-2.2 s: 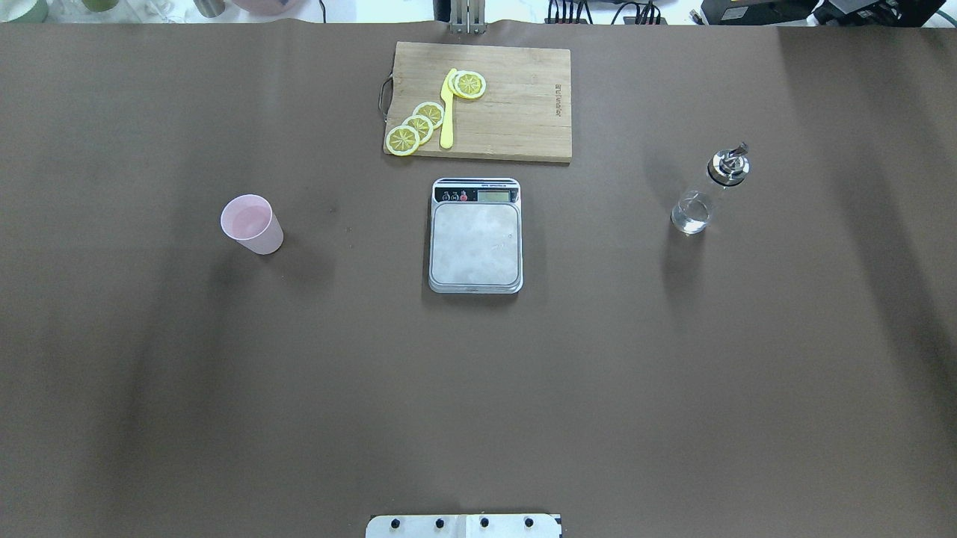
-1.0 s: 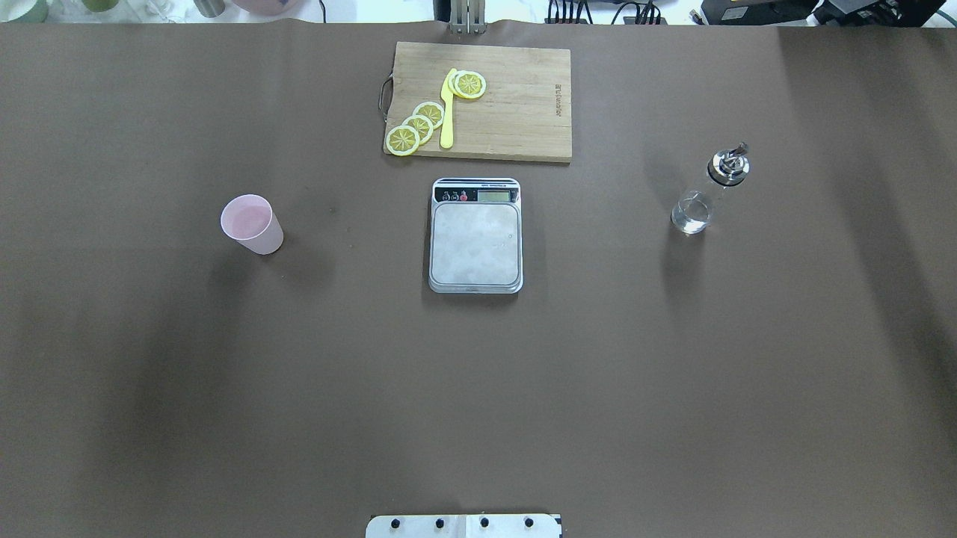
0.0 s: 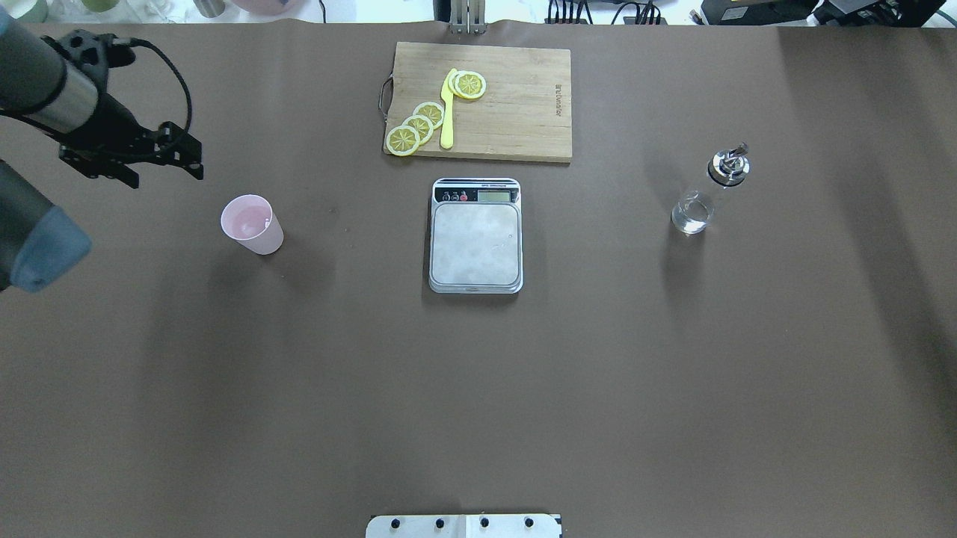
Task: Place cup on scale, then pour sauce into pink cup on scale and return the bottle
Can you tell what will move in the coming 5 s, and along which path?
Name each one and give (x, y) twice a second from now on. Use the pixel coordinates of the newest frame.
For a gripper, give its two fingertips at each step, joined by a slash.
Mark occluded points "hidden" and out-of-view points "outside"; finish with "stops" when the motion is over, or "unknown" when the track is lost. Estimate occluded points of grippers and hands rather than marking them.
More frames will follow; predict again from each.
pink plastic cup: (253, 224) (253, 224) (253, 224) (253, 224) (259, 212) (336, 196) (442, 184) (459, 199) (472, 214) stops
robot's left gripper: (136, 179)/(196, 173) (191, 205)/(247, 200) (200, 215)/(246, 211) (211, 227)/(251, 224) (235, 220)/(237, 220) (288, 178)/(290, 178) (415, 193)/(417, 193) (449, 210)/(450, 209) (455, 227)/(456, 226) (435, 229)/(464, 215) (333, 202)/(390, 179)
robot's right gripper: outside outside outside outside outside outside outside outside outside outside (948, 96)/outside

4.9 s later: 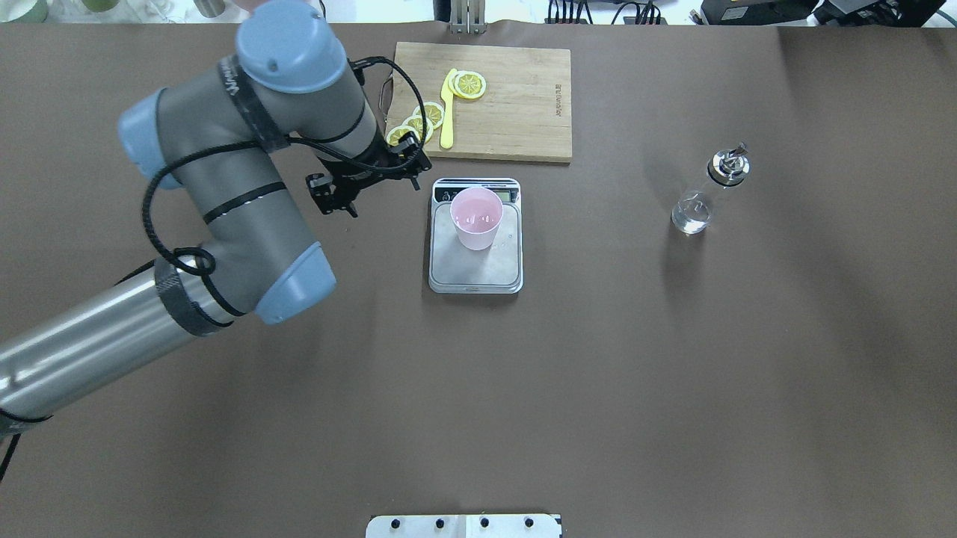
robot's left gripper: (358, 210)/(414, 186) (274, 179)/(334, 159) (238, 175)/(299, 158) (219, 175)/(280, 160) (214, 180)/(274, 164) stops
robot's right gripper: outside (845, 129)/(913, 117) (794, 192)/(854, 180) (754, 224)/(811, 213) (698, 226)/(753, 217) (682, 218)/(737, 211) (677, 219)/(729, 210) (676, 209)/(728, 198) (679, 201)/(732, 190) (673, 194)/(725, 183) (670, 187)/(714, 178)

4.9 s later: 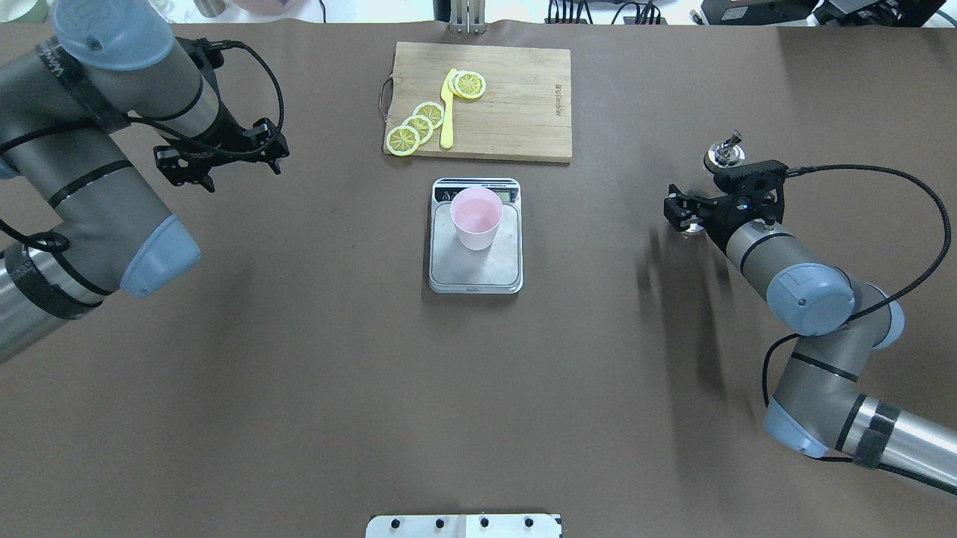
clear glass bottle with metal spout: (707, 185) (694, 160) (659, 147) (630, 159) (604, 160) (593, 145) (598, 143) (598, 146) (597, 152) (600, 160) (618, 152)
robot's left gripper: (214, 184)/(274, 169) (213, 185)/(273, 169) (209, 184)/(269, 169) (192, 178)/(253, 164) (180, 177)/(241, 164) stops
robot's right gripper: (670, 189)/(717, 180) (668, 160)/(706, 148) (644, 140)/(682, 113) (620, 173)/(641, 141) (607, 158)/(611, 128) (601, 136)/(597, 109) (605, 131)/(598, 108) (610, 134)/(603, 112) (605, 141)/(602, 119) (604, 153)/(612, 130) (609, 149)/(636, 122)

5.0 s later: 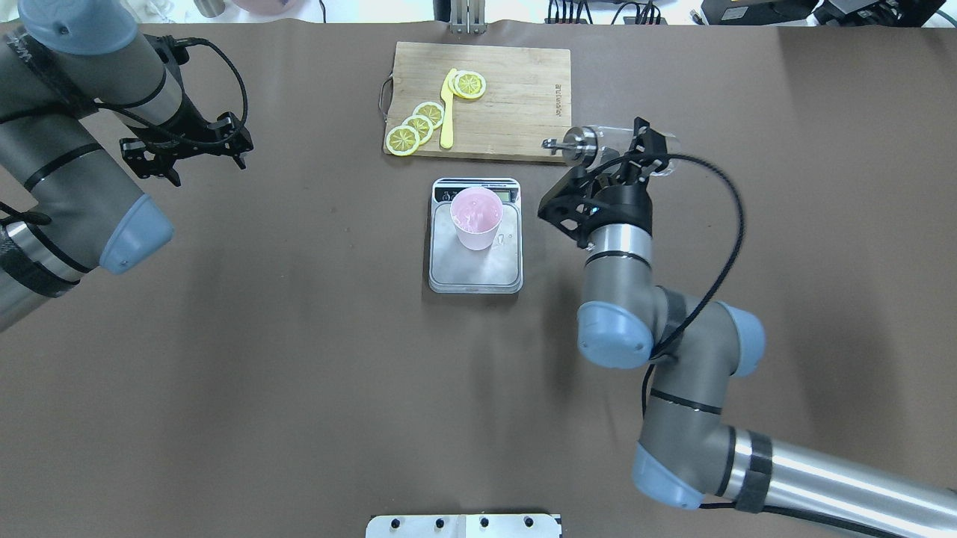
clear glass bottle with metal spout: (619, 151) (690, 149) (738, 163) (746, 178) (743, 190) stops
robot's left gripper: (180, 179)/(240, 164) (181, 171)/(241, 156) (181, 168)/(242, 153) (181, 168)/(242, 153) (181, 168)/(242, 152) (180, 168)/(241, 153) (178, 170)/(239, 155) (177, 170)/(237, 156) (166, 158)/(228, 144) (51, 87)/(123, 88) outside
robot's right gripper: (612, 148)/(640, 121) (671, 143)/(714, 124) (705, 159)/(746, 150) (714, 170)/(752, 162) (715, 182)/(751, 175) (711, 184)/(752, 177) (722, 194)/(773, 183) (751, 221)/(802, 209) (846, 168)/(899, 162) (953, 160)/outside outside

